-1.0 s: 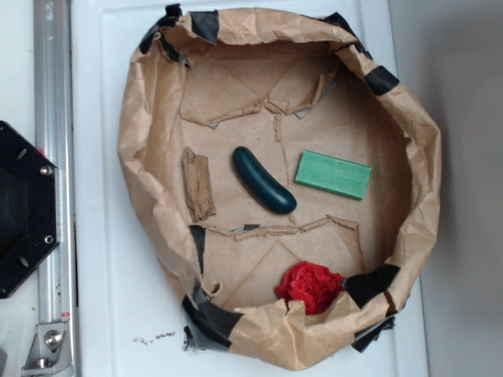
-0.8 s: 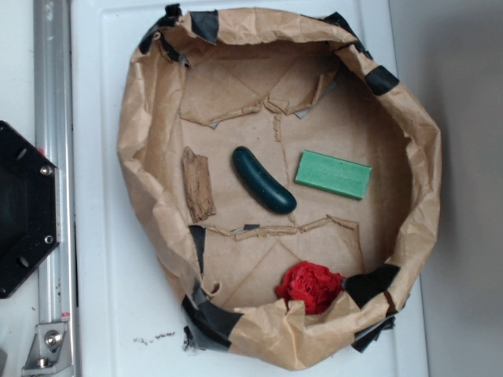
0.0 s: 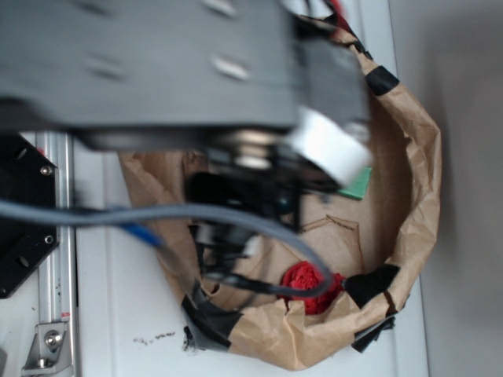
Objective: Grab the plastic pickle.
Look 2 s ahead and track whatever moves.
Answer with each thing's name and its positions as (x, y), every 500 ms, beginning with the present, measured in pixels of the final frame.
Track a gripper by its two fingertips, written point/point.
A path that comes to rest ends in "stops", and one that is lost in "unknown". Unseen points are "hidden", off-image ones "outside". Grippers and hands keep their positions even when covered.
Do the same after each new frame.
black robot gripper: (222, 242)/(240, 148) (279, 233)/(297, 142) (242, 232)/(263, 140) (238, 228)/(260, 137) (234, 225)/(256, 133)

